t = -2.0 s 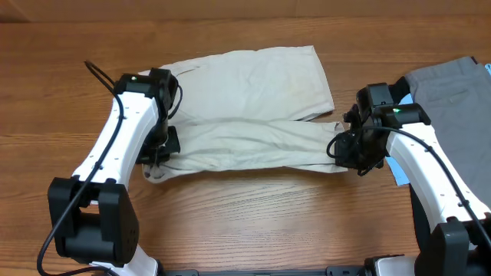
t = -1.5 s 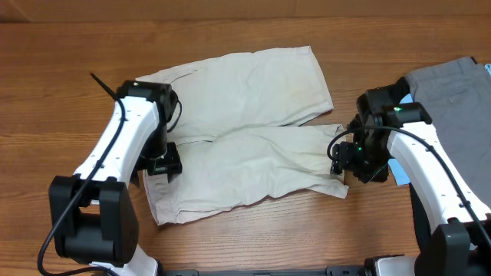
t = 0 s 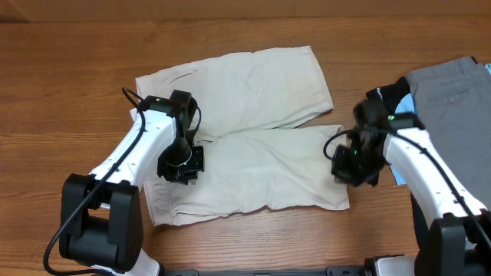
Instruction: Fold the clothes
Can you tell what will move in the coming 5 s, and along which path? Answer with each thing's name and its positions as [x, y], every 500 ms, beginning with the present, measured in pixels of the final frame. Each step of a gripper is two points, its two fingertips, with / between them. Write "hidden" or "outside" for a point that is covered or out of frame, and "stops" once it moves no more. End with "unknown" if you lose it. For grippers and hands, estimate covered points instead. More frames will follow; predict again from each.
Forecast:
beige shorts: [238, 138] [238, 138] [238, 140] [239, 143] [240, 145] [236, 140] [229, 129] stops
robot's left gripper: [187, 184]/[193, 183] [191, 207]/[195, 206] [192, 222]/[195, 221] [197, 198]/[197, 198] [150, 101]/[150, 101] [154, 123]/[154, 123] [151, 97]/[151, 97] [140, 101]/[148, 98] [118, 136]/[131, 129] [132, 172]/[147, 163] [121, 172]/[136, 162]
robot's right gripper: [335, 179]/[336, 180] [328, 175]/[330, 175] [328, 193]/[330, 194] [331, 161]/[338, 164] [318, 136]/[352, 149] stops

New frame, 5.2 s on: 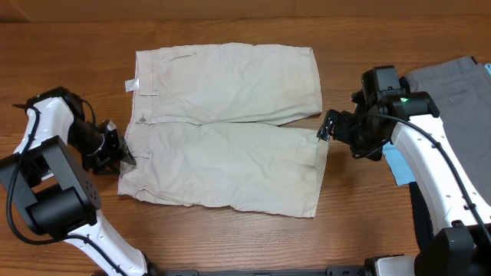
beige shorts: [226, 127] [226, 127] [223, 130] [218, 133] [216, 134] [216, 134] [216, 134] [216, 134] [221, 133] [229, 130] [229, 130]
robot's left gripper: [122, 173]/[136, 164] [129, 174]/[134, 171] [127, 175]/[127, 175] [107, 189]/[124, 178] [108, 139]/[109, 139] [138, 148]/[138, 148] [146, 152]/[146, 152] [146, 152]/[146, 152] [143, 152]/[143, 152] [139, 151]/[140, 150] [121, 158]/[152, 139]
robot's right gripper: [318, 136]/[353, 149] [318, 136]/[353, 149] [318, 136]/[353, 149] [318, 136]/[352, 149] [318, 134]/[352, 148] [312, 137]/[312, 137] [298, 148]/[298, 148] [296, 152]/[296, 152] [309, 143]/[309, 143] [311, 101]/[311, 101] [302, 93]/[302, 93]

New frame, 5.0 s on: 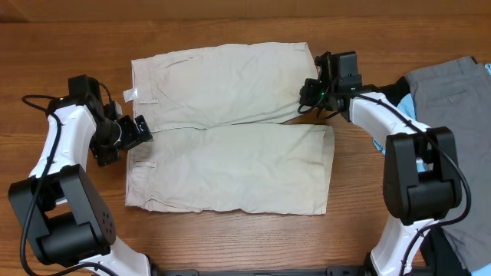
robot's right gripper: [302, 93]/[302, 93] [313, 114]/[313, 114] [316, 116]/[316, 116] [351, 99]/[366, 105] [349, 182]/[365, 193] [322, 207]/[338, 222] [311, 207]/[328, 220] [317, 204]/[330, 215] [318, 207]/[328, 215] [321, 211]/[322, 211] [321, 211]/[322, 211]

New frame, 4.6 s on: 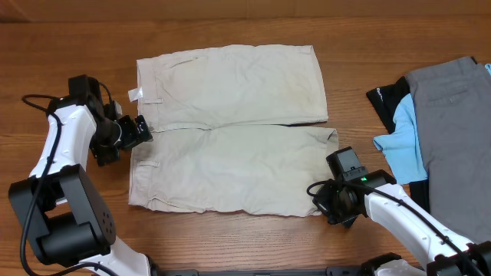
beige shorts: [233, 131] [233, 131] [233, 131] [233, 131] [233, 131] [233, 131] [233, 132] [232, 133] [225, 124] [217, 116] [211, 112]
robot's left gripper: [120, 158]/[151, 139] [122, 153]/[152, 133] [112, 179]/[140, 152] [126, 209]/[145, 184] [136, 211]/[149, 193] [136, 207]/[146, 193] [144, 204]/[145, 203] [137, 199]/[137, 199] [118, 177]/[119, 176] [103, 141]/[103, 140] [98, 131]/[99, 131]
robot's right gripper: [321, 211]/[322, 211] [321, 211]/[321, 211] [321, 211]/[321, 211] [321, 211]/[322, 211] [321, 211]/[322, 211] [321, 210]/[322, 211] [324, 217]/[325, 217] [335, 198]/[335, 198] [344, 139]/[344, 139] [326, 106]/[326, 106] [315, 80]/[316, 80]

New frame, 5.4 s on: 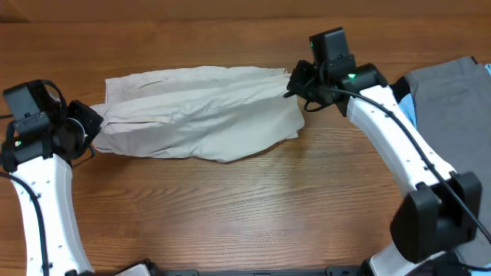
beige shorts: [201, 113] [203, 110] [201, 109] [201, 109] [203, 110] [215, 118] [237, 128] [247, 132] [257, 137] stops
robot's left gripper: [92, 124]/[93, 124] [96, 108]/[97, 108] [99, 101]/[116, 78] [135, 89]/[135, 89] [144, 102]/[144, 102] [159, 111]/[159, 111] [186, 111]/[186, 111] [160, 129]/[171, 125] [178, 102]/[178, 102] [193, 102]/[193, 102] [186, 91]/[186, 91]
robot's right gripper: [297, 84]/[297, 84] [288, 63]/[288, 63] [263, 57]/[289, 67] [281, 92]/[281, 92] [282, 137]/[282, 137] [298, 154]/[299, 154] [338, 179]/[338, 179] [314, 153]/[314, 153] [277, 144]/[277, 144] [280, 147]/[280, 147] [257, 169]/[257, 169]

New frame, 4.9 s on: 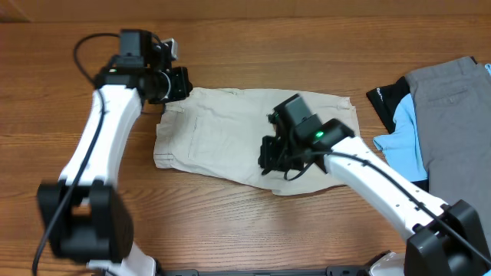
robot's left gripper: [190, 88]/[190, 88] [168, 118]/[168, 118] [161, 127]/[161, 127] [153, 142]/[170, 137] [143, 145]/[180, 135] stops
robot's right gripper: [260, 163]/[260, 163] [254, 177]/[254, 177] [243, 157]/[243, 157] [247, 156]/[247, 156] [260, 147]/[260, 147] [255, 154]/[255, 154] [254, 141]/[254, 141] [256, 135]/[256, 135] [258, 134]/[258, 134] [258, 105]/[258, 105] [255, 107]/[259, 108]

